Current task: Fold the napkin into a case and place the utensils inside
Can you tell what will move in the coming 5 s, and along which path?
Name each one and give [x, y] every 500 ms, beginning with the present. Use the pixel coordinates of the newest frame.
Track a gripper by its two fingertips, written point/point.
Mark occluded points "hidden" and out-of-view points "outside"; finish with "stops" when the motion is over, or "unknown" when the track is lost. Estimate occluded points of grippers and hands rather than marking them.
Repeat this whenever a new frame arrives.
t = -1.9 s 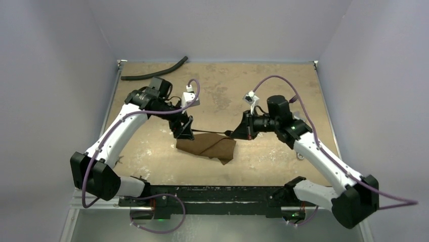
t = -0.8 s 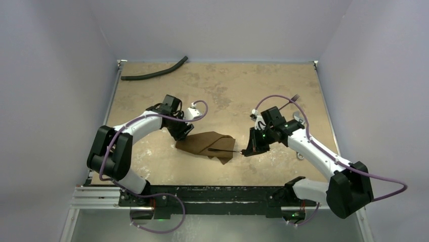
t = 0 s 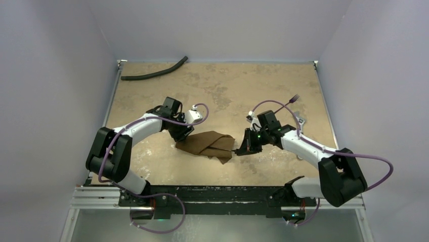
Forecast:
dark metal spoon: [222, 149] [217, 146] [213, 145] stops
left gripper: [179, 142]/[187, 136] [178, 142]/[186, 137] [178, 142]/[185, 138] [178, 142]/[185, 138] [178, 142]/[185, 138] [177, 143]/[188, 136] [178, 142]/[193, 131] [179, 134]/[195, 120] [178, 131]/[194, 116] [178, 127]/[194, 112] [178, 126]/[194, 110]
right gripper: [237, 154]/[236, 151] [232, 150]/[231, 148] [227, 150]/[226, 147] [226, 147]/[226, 144] [223, 146]/[222, 143] [234, 130]/[239, 119] [254, 107]/[266, 87] [286, 98]/[299, 82] [292, 93]/[301, 95] [292, 94]/[298, 101] [293, 97]/[296, 102]

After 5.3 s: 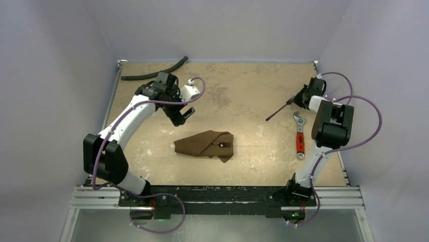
purple metal fork: [281, 108] [273, 110] [272, 110] [272, 110] [263, 100] [237, 93] [217, 98] [206, 101] [196, 114] [195, 123] [196, 126]
left gripper: [178, 126]/[194, 110] [194, 118]/[204, 98] [197, 118]/[207, 99] [195, 120]/[207, 100] [195, 119]/[205, 99] [198, 118]/[206, 104] [200, 118]/[205, 117] [196, 120]/[200, 120] [187, 129]/[190, 128] [184, 136]/[187, 135] [182, 139]/[188, 138]
right gripper: [293, 100]/[296, 102] [263, 87]/[268, 93] [274, 93]/[285, 102] [277, 94]/[286, 102] [275, 91]/[278, 94] [249, 79]/[252, 83] [226, 76]/[230, 82] [217, 78]/[225, 88] [216, 90]/[230, 100] [216, 112]/[227, 116] [212, 117]/[217, 120]

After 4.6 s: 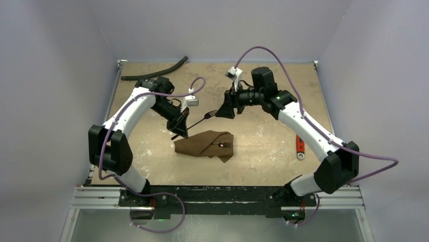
purple metal fork: [195, 124] [196, 126] [214, 131] [228, 141] [228, 146] [225, 146] [223, 145] [216, 145] [213, 144] [213, 144] [216, 146]
left gripper: [184, 137]/[187, 136] [182, 139]/[188, 139] [180, 139]/[188, 128] [178, 139]/[187, 124] [177, 142]/[183, 134] [177, 144]/[181, 140] stops
right gripper: [216, 115]/[227, 118] [211, 117]/[216, 120] [228, 125]/[229, 128] [242, 137]/[243, 140] [242, 142]/[242, 145] [239, 143]/[239, 146] [235, 144]/[236, 148] [228, 145]/[228, 148] [223, 144]/[225, 148] [224, 142]/[229, 147] [227, 142]/[237, 145]

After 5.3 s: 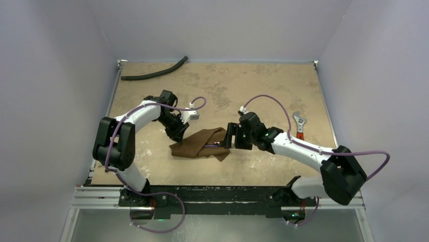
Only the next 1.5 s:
left gripper: [177, 142]/[182, 139] [177, 143]/[182, 140] [174, 123]/[181, 110] [166, 128]/[172, 114]
right gripper: [224, 146]/[235, 148] [216, 144]/[227, 146] [244, 124]/[256, 125] [281, 119]/[291, 105]

